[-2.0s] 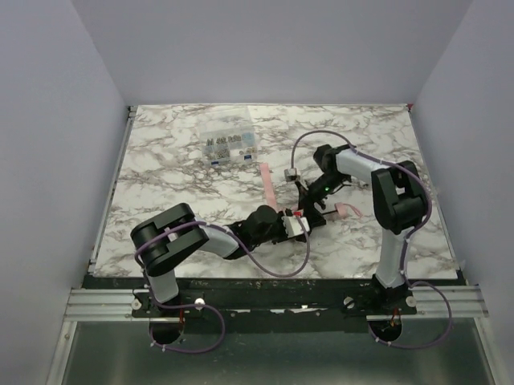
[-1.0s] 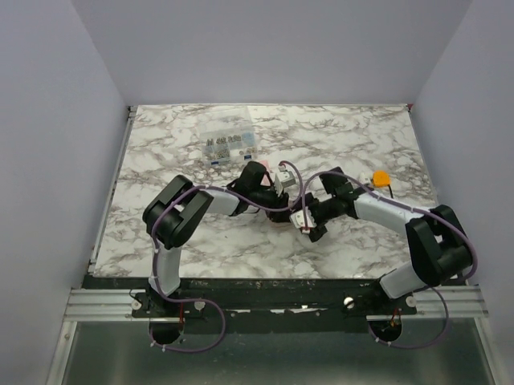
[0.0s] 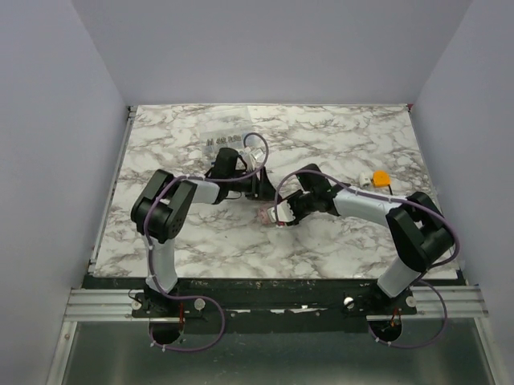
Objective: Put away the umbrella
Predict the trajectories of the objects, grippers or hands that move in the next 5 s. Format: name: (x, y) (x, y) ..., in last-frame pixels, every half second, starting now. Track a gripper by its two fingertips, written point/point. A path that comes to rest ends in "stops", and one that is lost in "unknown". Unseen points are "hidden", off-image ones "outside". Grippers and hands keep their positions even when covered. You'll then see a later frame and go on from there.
pink folding umbrella: (292, 209) (293, 207) (294, 205) (294, 205) (294, 205) (310, 209) (314, 210) (312, 210) (302, 211) (296, 213) (297, 217)
robot's left gripper: (276, 198)/(282, 198) (245, 191)/(256, 200) (258, 214)/(269, 234) (275, 207)/(283, 228) (277, 212)/(280, 220) (290, 212)/(292, 220) (293, 211)/(295, 217) (292, 212)/(294, 216) (288, 212)/(291, 214) (276, 216)/(284, 221) (255, 216)/(268, 228)
robot's right gripper: (289, 216)/(285, 208) (288, 217)/(284, 209) (288, 219)/(284, 211) (289, 221)/(284, 212) (289, 220)/(285, 212) (309, 230)/(301, 208) (309, 228)/(304, 201) (309, 230)/(305, 203) (297, 213)/(296, 207) (291, 223)/(288, 214) (290, 226)/(286, 217)

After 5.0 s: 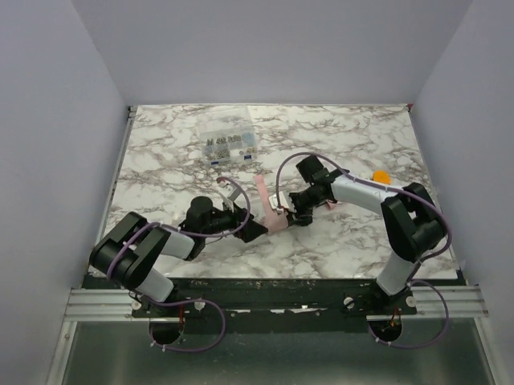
pink folding umbrella: (297, 217) (299, 223) (307, 235) (314, 248) (319, 253) (315, 241) (311, 229) (308, 223) (305, 224) (302, 225) (300, 225)
robot's left gripper: (256, 216)/(268, 228) (265, 234)/(274, 257) (275, 230)/(283, 253) (281, 233)/(286, 257) (298, 252)/(298, 256) (295, 233)/(296, 239) (296, 228)/(298, 234) (294, 226)/(295, 232) (284, 224)/(288, 238) (279, 212)/(288, 231) (258, 206)/(272, 205)
robot's right gripper: (290, 226)/(286, 217) (290, 235)/(286, 227) (296, 245)/(294, 239) (302, 256)/(300, 252) (308, 258)/(306, 252) (315, 226)/(312, 204) (320, 246)/(313, 219) (310, 231)/(309, 219) (305, 231)/(303, 220) stops

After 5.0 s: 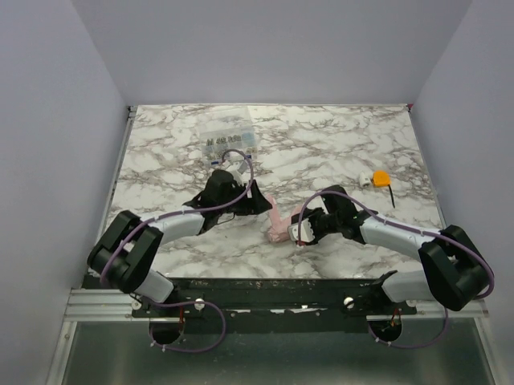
robot's left gripper: (258, 206)/(271, 205) (274, 214)/(286, 207) (283, 219)/(285, 218) (257, 200)/(273, 201) (258, 210)/(273, 205) (273, 208)/(287, 204) (279, 212)/(285, 211) (278, 211)/(278, 211) (264, 221)/(264, 221) (273, 214)/(273, 214) (263, 212)/(271, 208)

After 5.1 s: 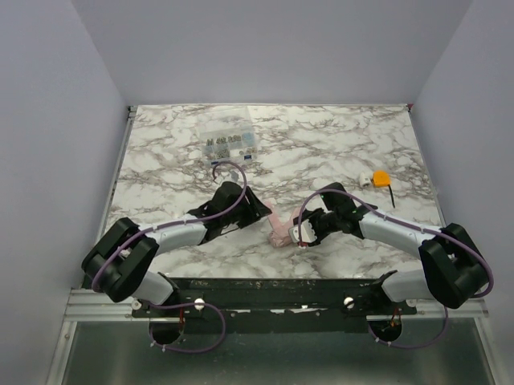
robot's left gripper: (261, 216)/(271, 211) (275, 223)/(283, 216) (284, 223)/(290, 215) (275, 213)/(279, 207) (269, 206)/(271, 202) (269, 202)/(270, 199) (268, 199)/(269, 199) (267, 200)/(267, 200) (279, 208)/(279, 208) (279, 218)/(279, 218) (280, 222)/(280, 222)
robot's right gripper: (307, 233)/(302, 223) (306, 233)/(302, 223) (306, 233)/(302, 224) (306, 233)/(302, 224) (306, 233)/(302, 224) (306, 233)/(302, 224) (306, 233)/(302, 224) (306, 234)/(302, 224) (301, 233)/(297, 224) (298, 234)/(294, 225) (295, 235)/(292, 226)

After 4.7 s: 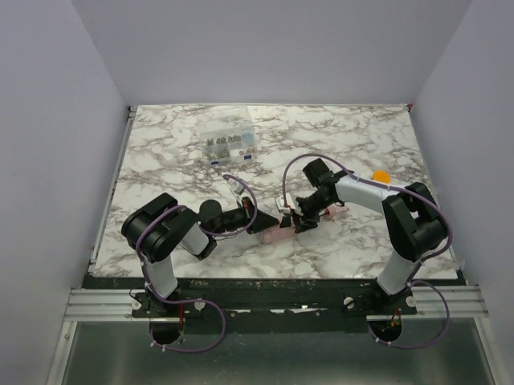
robot's left gripper: (279, 220)/(279, 220) (280, 223)/(280, 223) (279, 226)/(279, 226) (278, 229)/(278, 229) (279, 236)/(279, 236) (279, 237)/(282, 241) (278, 235)/(286, 243) (264, 221)/(281, 237) (250, 222)/(268, 235) (251, 216)/(269, 229) (267, 206)/(282, 223)
robot's right gripper: (297, 234)/(293, 226) (294, 235)/(291, 227) (293, 236)/(290, 228) (292, 236)/(289, 229) (291, 236)/(289, 229) (291, 236)/(289, 229) (291, 236)/(289, 228) (290, 235)/(288, 228) (291, 235)/(289, 227) (306, 238)/(300, 218) (317, 219)/(317, 198)

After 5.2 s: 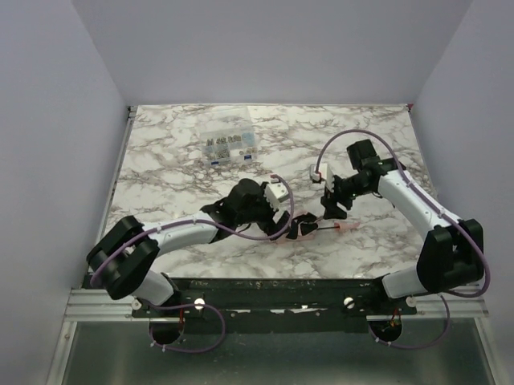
pink folding umbrella: (300, 228) (300, 228) (299, 227) (297, 226) (296, 227) (296, 230) (298, 211) (300, 191) (300, 186) stops
robot's left gripper: (279, 208)/(291, 228) (282, 222)/(288, 241) (285, 229)/(289, 239) (282, 223)/(289, 236) (250, 189)/(268, 207) (223, 208)/(241, 220) (214, 213)/(233, 222) (214, 212)/(233, 221) (208, 187)/(226, 191) (178, 178)/(200, 181) (184, 191)/(206, 195)
robot's right gripper: (324, 216)/(326, 200) (356, 217)/(357, 216) (332, 226)/(332, 225) (337, 214)/(340, 208) (308, 235)/(299, 205) (294, 237)/(291, 221) (291, 187)/(297, 184) (293, 178)/(305, 183) (322, 163)/(342, 154) (348, 161)/(373, 146) (358, 161)/(385, 156)

